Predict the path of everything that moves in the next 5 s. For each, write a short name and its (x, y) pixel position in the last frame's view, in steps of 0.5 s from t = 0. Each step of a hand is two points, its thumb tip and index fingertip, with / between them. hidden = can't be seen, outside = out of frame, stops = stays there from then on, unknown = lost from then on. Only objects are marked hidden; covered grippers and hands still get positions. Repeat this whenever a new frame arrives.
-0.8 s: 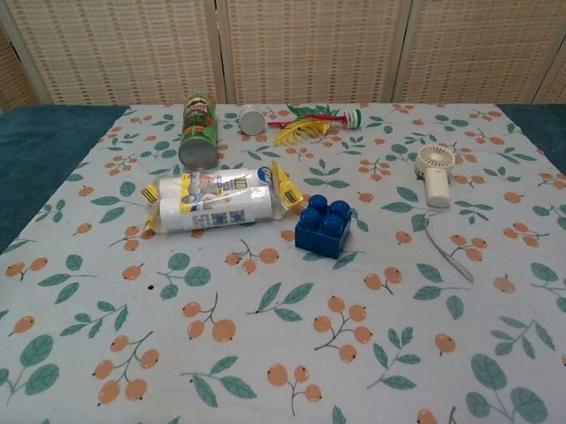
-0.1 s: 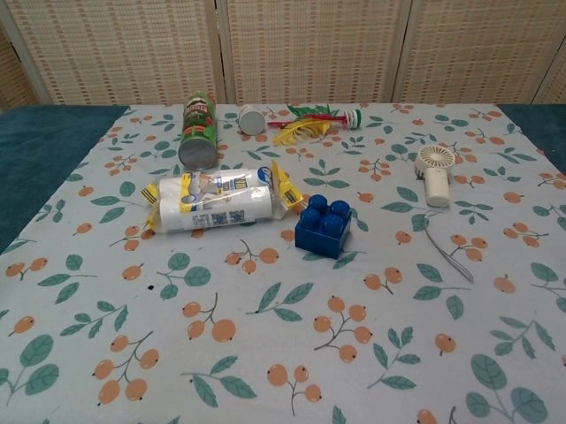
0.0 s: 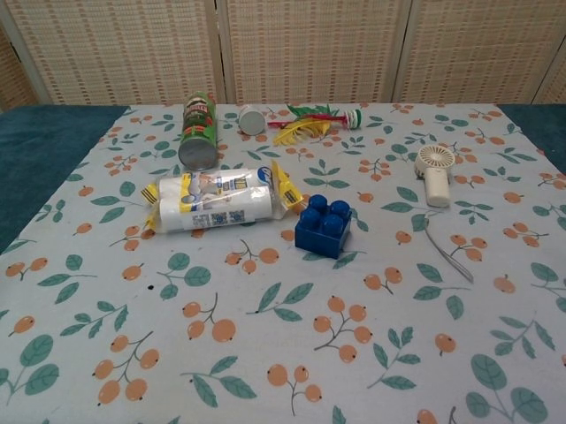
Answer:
five-fingered robot hand: outside (561, 212)/(493, 143) (517, 207)/(466, 150) (481, 203)/(443, 158) (472, 208)/(438, 165) (471, 213)/(436, 168) (472, 215)/(438, 169) (479, 215)/(446, 168) (487, 217)/(451, 170) (503, 219)/(457, 170) (544, 222)/(505, 170)

